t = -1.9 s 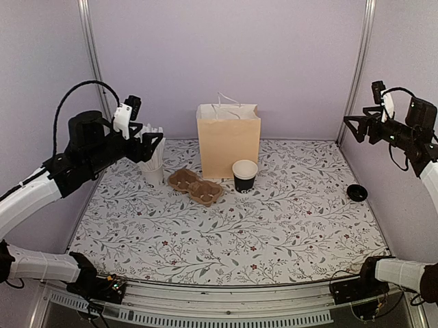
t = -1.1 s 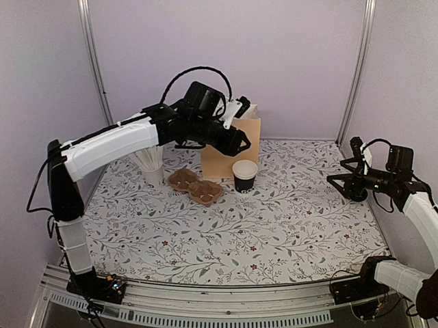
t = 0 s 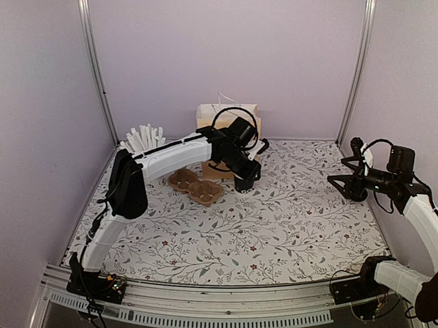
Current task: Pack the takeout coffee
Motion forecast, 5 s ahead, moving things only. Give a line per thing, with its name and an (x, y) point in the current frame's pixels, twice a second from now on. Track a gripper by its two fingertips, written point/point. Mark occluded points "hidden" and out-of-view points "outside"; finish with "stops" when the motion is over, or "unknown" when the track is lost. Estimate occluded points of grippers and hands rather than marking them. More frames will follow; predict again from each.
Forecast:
black paper coffee cup: (244, 176) (244, 178) (247, 186) (242, 209) (240, 216) stops
robot's left gripper: (251, 174)/(258, 178) (253, 176)/(254, 176) (257, 182)/(258, 182) (257, 214)/(257, 214) (253, 218)/(254, 218) (250, 214)/(255, 220) (234, 167)/(247, 178) (209, 159)/(225, 170) (221, 164)/(236, 176) stops
robot's right gripper: (329, 178)/(342, 161) (329, 179)/(342, 162) (329, 179)/(342, 162) (328, 179)/(341, 163) (328, 180)/(341, 163) (328, 180)/(341, 163) (335, 178)/(351, 165) (353, 189)/(364, 181) (352, 195)/(361, 189) (350, 199)/(357, 194) (352, 201)/(356, 198)

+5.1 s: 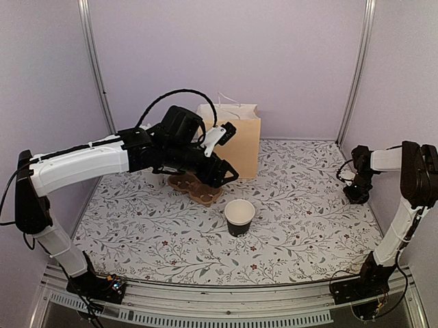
black plastic cup lid: (357, 195) (354, 188) (315, 167) (301, 155) (303, 152) (303, 153) (303, 154) (304, 153) (302, 155) stops
robot's left gripper: (223, 166)/(238, 178) (223, 166)/(237, 179) (220, 149)/(234, 165) (254, 147)/(272, 175) (276, 137)/(295, 169) (288, 139)/(306, 171) (292, 140)/(310, 170) (293, 141)/(309, 166) (290, 146)/(304, 169) (292, 140)/(307, 165) (291, 142)/(307, 168)
robot's right gripper: (352, 201)/(355, 198) (346, 193)/(347, 192) (313, 169)/(314, 168) (306, 158)/(305, 157) (311, 158)/(309, 157) (311, 158)/(309, 157) (311, 158)/(310, 157) (313, 159)/(308, 157) (313, 160)/(306, 157) (307, 159)/(306, 158) (308, 159)/(307, 159)

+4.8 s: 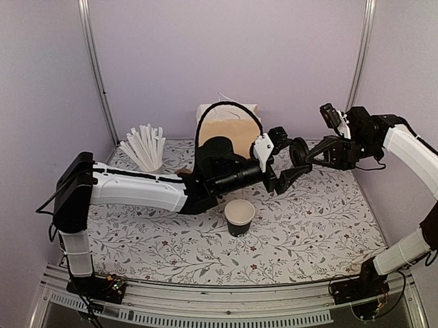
black plastic cup lid: (300, 155) (300, 155) (301, 155) (298, 160) (279, 167) (253, 181) (238, 202) (239, 208) stops
robot's left gripper: (291, 142)/(307, 168) (291, 143)/(307, 168) (290, 144)/(306, 169) (290, 148)/(304, 170) (271, 139)/(286, 158) (240, 179)/(251, 198) (229, 191)/(242, 210) (230, 196)/(243, 215) (231, 198)/(245, 217) (223, 179)/(241, 198) (206, 190)/(225, 194)
robot's right gripper: (308, 159)/(306, 158) (308, 159)/(307, 159) (308, 159)/(307, 159) (310, 160)/(305, 158) (314, 161)/(313, 155) (305, 175)/(307, 168) (304, 180)/(306, 172) (303, 181)/(305, 173) (303, 182)/(305, 173) (295, 187)/(297, 179) (266, 206)/(267, 202)

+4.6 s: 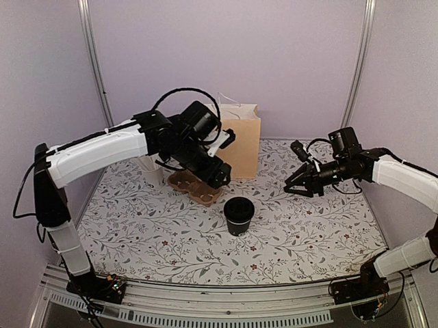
robot's left gripper: (208, 169)/(228, 183) (210, 191)/(228, 194) (224, 195)/(239, 195) (226, 199)/(238, 200) (228, 200)/(237, 199) (227, 199)/(235, 198) (227, 176)/(239, 177) (207, 207)/(222, 207) (207, 208)/(219, 205) (204, 211)/(215, 207) (208, 211)/(218, 207)
robot's right gripper: (285, 190)/(286, 183) (262, 206)/(263, 203) (256, 206)/(257, 205) (252, 207)/(254, 207) (250, 207)/(251, 207) (249, 206)/(250, 207) (253, 201)/(254, 200) (239, 189)/(241, 186) (231, 200)/(234, 197) (239, 204)/(242, 199) (252, 207)/(254, 204)

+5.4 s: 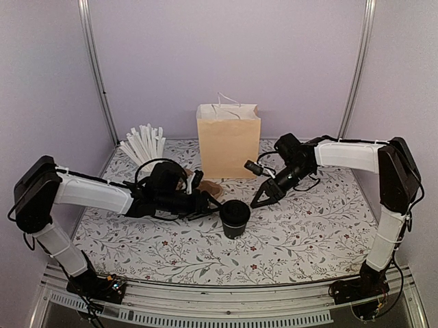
robot's left gripper: (212, 211)/(221, 207) (213, 210)/(221, 206) (213, 208)/(221, 204) (214, 201)/(223, 200) (214, 194)/(224, 194) (201, 200)/(216, 196) (211, 212)/(226, 207) (217, 205)/(230, 201) (204, 212)/(216, 206) (212, 221)/(221, 215) (217, 222)/(226, 216)
robot's right gripper: (252, 206)/(255, 204) (249, 213)/(251, 212) (246, 216)/(247, 217) (247, 216)/(248, 215) (250, 218)/(252, 216) (246, 203)/(248, 200) (243, 207)/(245, 205) (248, 215)/(250, 213) (254, 213)/(258, 210) stops

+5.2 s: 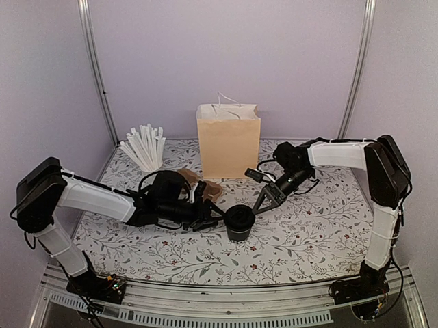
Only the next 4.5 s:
black plastic cup lid: (240, 217) (239, 217) (236, 215) (233, 213) (231, 211) (240, 214) stops
robot's left gripper: (218, 223)/(226, 217) (219, 226)/(224, 221) (219, 222)/(224, 218) (220, 206)/(225, 204) (214, 202)/(221, 201) (218, 195)/(225, 194) (211, 211)/(220, 207) (218, 216)/(225, 212) (220, 218)/(227, 214) (224, 217)/(227, 216)
robot's right gripper: (253, 213)/(255, 213) (252, 215)/(254, 217) (253, 216)/(254, 217) (250, 227)/(251, 226) (253, 236)/(255, 234) (257, 231)/(258, 228) (264, 210)/(266, 207) (258, 211)/(260, 210) (255, 212)/(257, 212) (255, 214)/(257, 216)

